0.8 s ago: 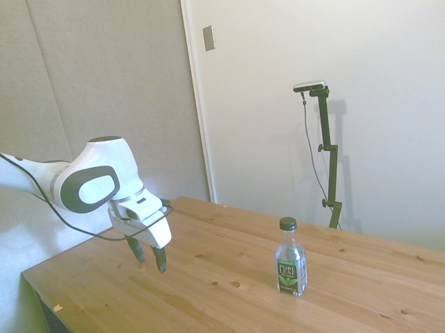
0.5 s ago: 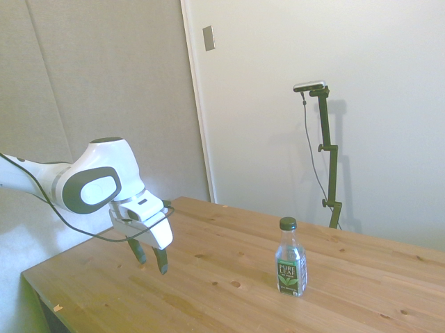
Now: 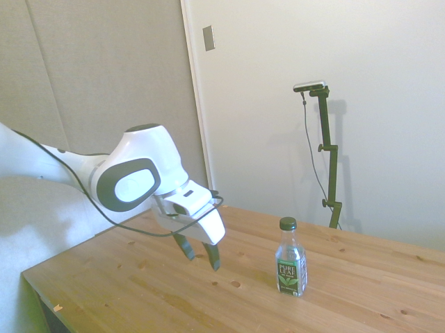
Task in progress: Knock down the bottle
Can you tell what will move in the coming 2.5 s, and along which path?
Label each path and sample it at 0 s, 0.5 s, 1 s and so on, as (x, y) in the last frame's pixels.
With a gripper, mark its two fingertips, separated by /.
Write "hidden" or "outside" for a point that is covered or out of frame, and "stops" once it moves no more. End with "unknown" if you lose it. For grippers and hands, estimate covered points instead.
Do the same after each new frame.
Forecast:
robot gripper: (192, 259)/(216, 270) (231, 246)/(259, 255) (249, 244)/(268, 251) (267, 243)/(277, 247) (284, 242)/(286, 243) (289, 223)/(291, 224)

